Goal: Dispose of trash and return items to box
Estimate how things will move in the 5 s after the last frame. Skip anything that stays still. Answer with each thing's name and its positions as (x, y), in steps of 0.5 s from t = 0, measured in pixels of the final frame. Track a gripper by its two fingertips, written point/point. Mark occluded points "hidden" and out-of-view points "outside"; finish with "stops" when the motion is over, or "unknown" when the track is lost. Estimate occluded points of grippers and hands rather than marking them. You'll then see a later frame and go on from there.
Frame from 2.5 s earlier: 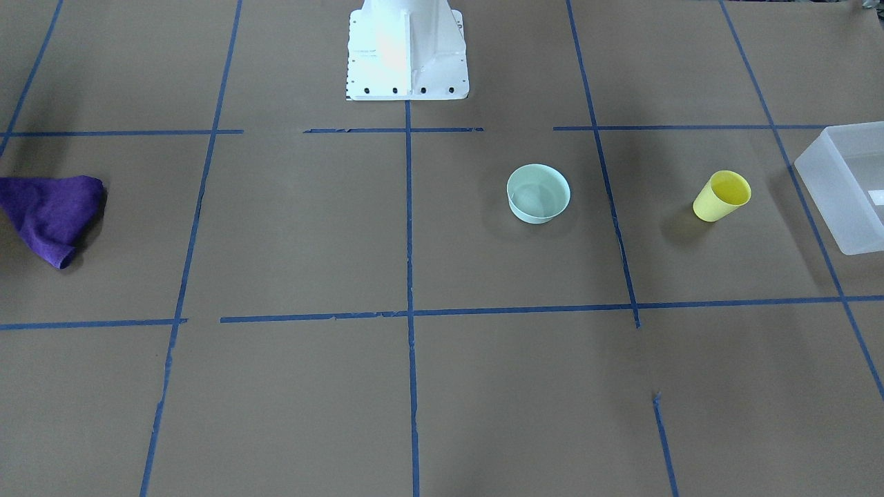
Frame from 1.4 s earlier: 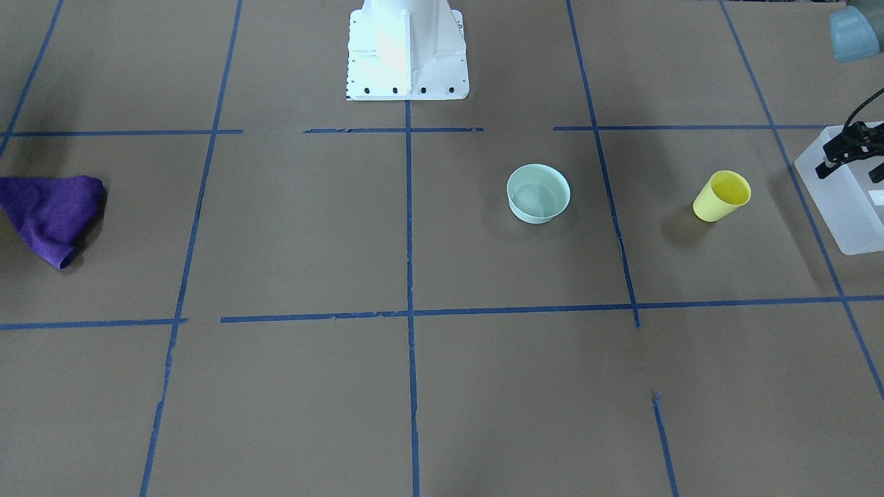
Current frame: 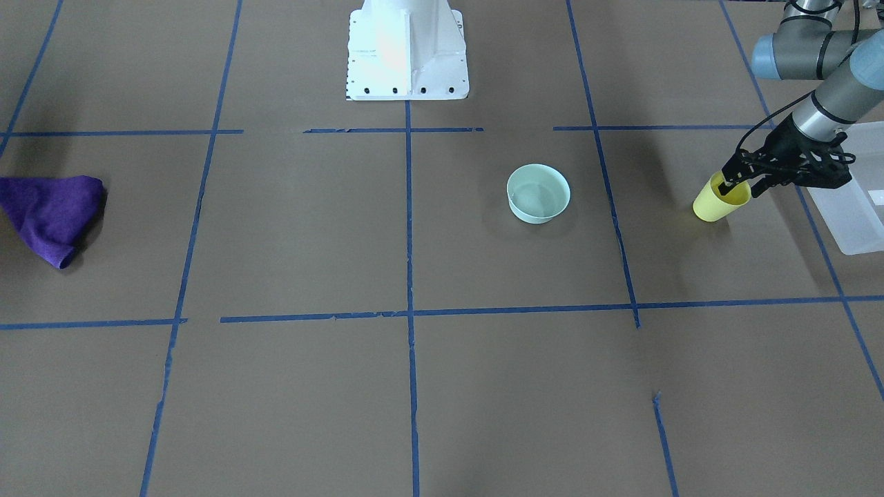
yellow cup: (721, 196) (717, 192) (761, 196) (811, 200) (870, 196) hidden hidden hidden hidden hidden hidden
robot's left gripper: (754, 193)/(720, 191) (732, 195)/(730, 195) (740, 187)/(739, 187) (835, 202)/(833, 201) outside outside outside outside outside outside outside
robot's right gripper: outside outside outside outside (38, 216)/outside (77, 218)/(29, 223) (77, 222)/(43, 226) (51, 226)/(49, 226) (2, 201)/outside outside outside

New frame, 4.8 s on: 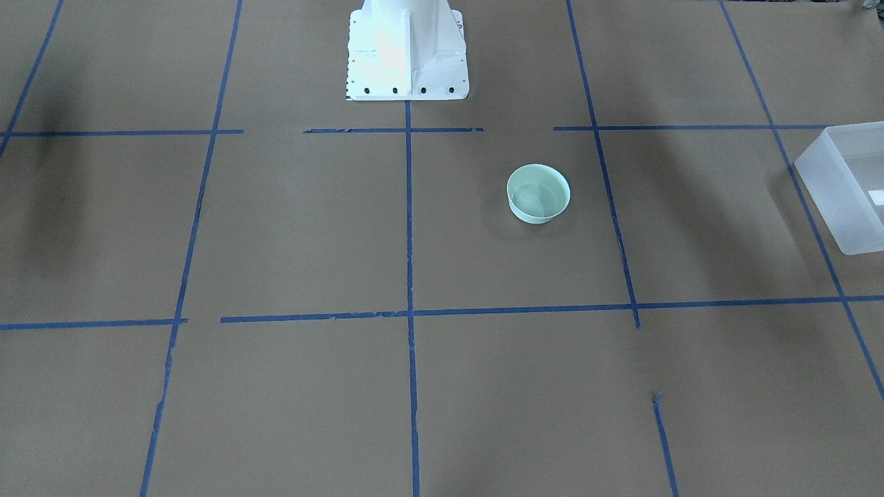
robot's left gripper: outside outside outside/(877, 183) outside outside outside outside (835, 198)/(782, 194) (737, 186)/(689, 181) (648, 193)/(604, 190) (593, 191)/(551, 192)

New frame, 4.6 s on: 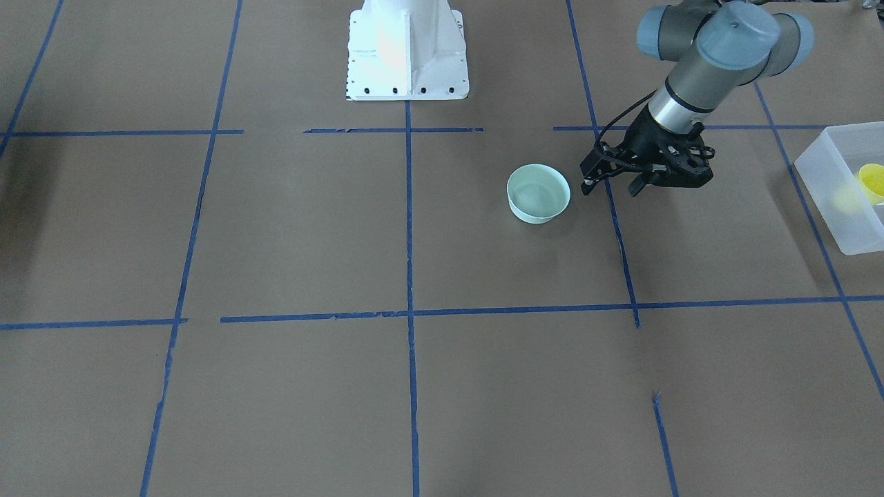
pale green bowl: (537, 193) (537, 193) (536, 193) (557, 194) (595, 196) (634, 198) (737, 206) hidden hidden hidden hidden
robot's left gripper: (628, 193)/(584, 192) (584, 191)/(542, 192) (571, 192)/(542, 194) (557, 193)/(555, 193) (581, 188)/(580, 188) (652, 200)/(650, 200) (772, 211)/(770, 210) outside outside outside outside

